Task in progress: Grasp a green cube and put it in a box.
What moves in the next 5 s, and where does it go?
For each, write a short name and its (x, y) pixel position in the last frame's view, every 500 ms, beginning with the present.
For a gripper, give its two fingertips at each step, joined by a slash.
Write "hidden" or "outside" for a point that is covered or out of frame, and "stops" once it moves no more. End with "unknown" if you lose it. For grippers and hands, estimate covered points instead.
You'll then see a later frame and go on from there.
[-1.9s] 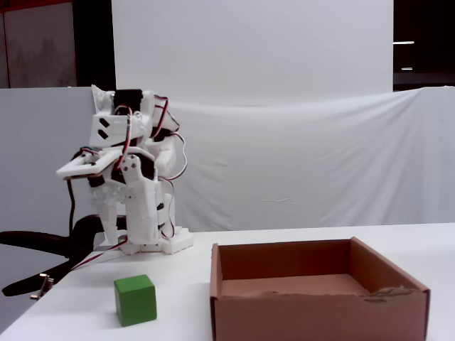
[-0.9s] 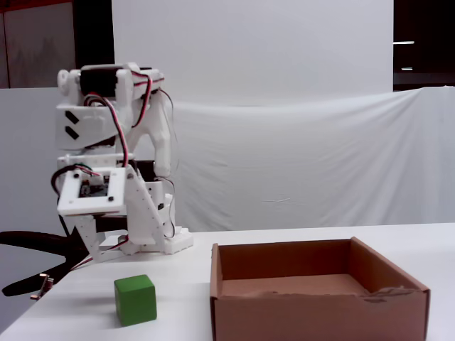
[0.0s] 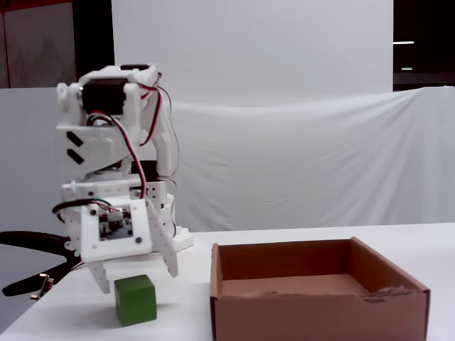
green cube: (135, 300) (135, 300) (133, 299) (132, 298) (138, 287) (176, 237) (207, 210) (233, 225) (253, 244) (259, 257) (266, 270)
white robot gripper: (106, 293)/(174, 276) (107, 306)/(176, 288) (108, 308)/(168, 294) (109, 310)/(160, 300) (117, 301)/(161, 294) (157, 249)/(198, 243) (190, 222)/(230, 215) (216, 238)/(254, 227) (238, 258)/(272, 245) (247, 272)/(279, 257) (256, 285)/(287, 269)

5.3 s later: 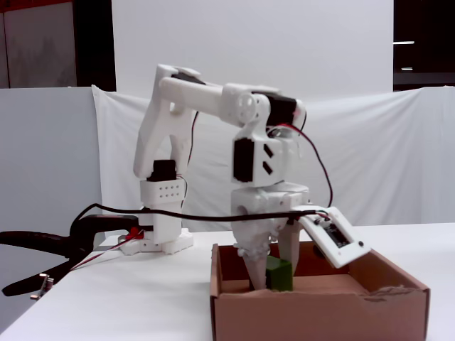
white robot gripper: (261, 293)/(291, 276) (238, 263)/(274, 251) (172, 222)/(212, 215) (120, 230)/(154, 224) (117, 258)/(144, 254) (118, 261)/(145, 258) stops

